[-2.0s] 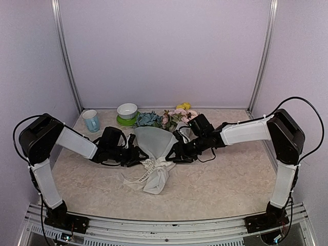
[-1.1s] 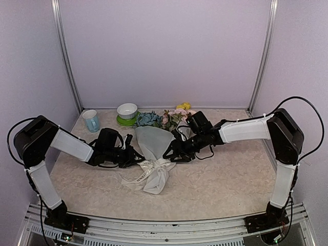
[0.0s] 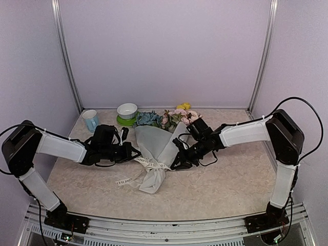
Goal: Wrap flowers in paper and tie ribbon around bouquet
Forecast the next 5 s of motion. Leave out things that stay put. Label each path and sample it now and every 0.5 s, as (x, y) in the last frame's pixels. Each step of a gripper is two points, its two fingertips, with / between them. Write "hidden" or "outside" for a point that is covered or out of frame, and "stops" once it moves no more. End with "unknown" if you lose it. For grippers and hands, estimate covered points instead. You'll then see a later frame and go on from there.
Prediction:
cream printed ribbon: (148, 167) (147, 168) (150, 157) (152, 162) (155, 163) (157, 163) (159, 170) (159, 171) (161, 171) stops
robot's left gripper: (139, 154)/(140, 154) (135, 155)/(135, 155) (142, 143)/(143, 143) (154, 146)/(154, 146) (154, 148)/(154, 148) (161, 145)/(161, 145) (163, 150)/(163, 150) (175, 140)/(187, 156) (161, 135)/(176, 152) (137, 169)/(147, 179) (149, 174)/(149, 174)
robot's right gripper: (172, 168)/(172, 168) (174, 171)/(174, 171) (178, 175)/(178, 175) (179, 176)/(179, 176) (186, 178)/(186, 178) (186, 178)/(188, 178) (176, 153)/(185, 148) (174, 137)/(181, 135) (178, 144)/(187, 142) (178, 162)/(187, 159) (179, 165)/(187, 161)

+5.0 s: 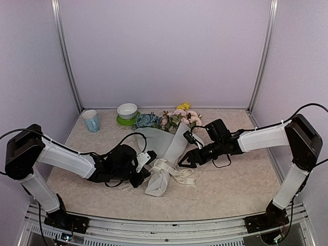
cream printed ribbon: (163, 172) (162, 172) (161, 171) (160, 171) (160, 169) (160, 166) (160, 165) (159, 165) (157, 166) (155, 168) (155, 169)
robot's left gripper: (149, 173)/(149, 174) (144, 172)/(144, 172) (132, 185)/(133, 185) (126, 194)/(127, 194) (126, 197)/(126, 197) (128, 198)/(128, 198) (131, 200)/(132, 200) (130, 200)/(137, 199) (121, 171)/(141, 177) (147, 140)/(163, 149) (160, 138)/(167, 142)
robot's right gripper: (179, 165)/(187, 161) (179, 166)/(187, 162) (182, 167)/(190, 164) (184, 167)/(189, 165) (186, 166)/(186, 165) (180, 128)/(180, 128) (184, 124)/(184, 124) (172, 126)/(172, 126) (164, 130)/(164, 130) (159, 129)/(159, 129) (158, 131)/(158, 131)

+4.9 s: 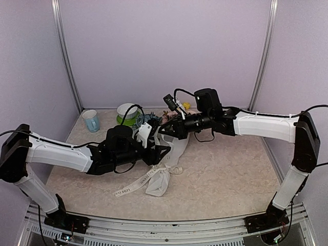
robot's left gripper: (159, 140)/(170, 148) (154, 142)/(167, 152) (158, 137)/(172, 150) (158, 143)/(159, 143) (147, 146)/(147, 146) (128, 152)/(128, 152) (123, 157)/(123, 157) (122, 158)/(122, 158) (119, 159)/(119, 159) (118, 160)/(118, 160) (114, 162)/(114, 162)
robot's right gripper: (158, 131)/(158, 131) (159, 132)/(159, 132) (160, 132)/(160, 132) (173, 142)/(182, 137) (174, 174)/(180, 169) (182, 177)/(182, 177) (185, 180)/(185, 180) (191, 185)/(191, 185) (194, 187)/(194, 187) (197, 186)/(197, 186) (198, 184)/(198, 184)

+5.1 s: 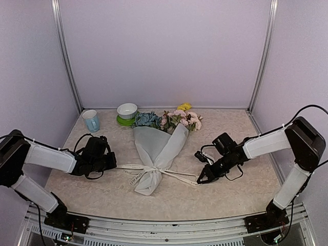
cream printed ribbon: (155, 172) (153, 166) (154, 165) (154, 164) (154, 163) (151, 165) (148, 167) (147, 168) (148, 168) stops
robot's left gripper: (115, 160)/(115, 160) (137, 135)/(137, 135) (135, 116)/(154, 120) (126, 166)/(137, 171) (132, 182)/(138, 185) (125, 199)/(125, 199) (116, 209)/(124, 208) (115, 151)/(131, 147) (136, 141)/(142, 140) (129, 148)/(130, 148) (122, 153)/(122, 152)
robot's right gripper: (198, 182)/(198, 182) (186, 166)/(186, 165) (188, 159)/(198, 156) (187, 160)/(195, 157) (187, 162)/(195, 160) (184, 158)/(193, 155) (180, 170)/(188, 165) (173, 175)/(178, 171) (177, 176)/(177, 176) (183, 178)/(183, 178) (187, 179)/(187, 179)

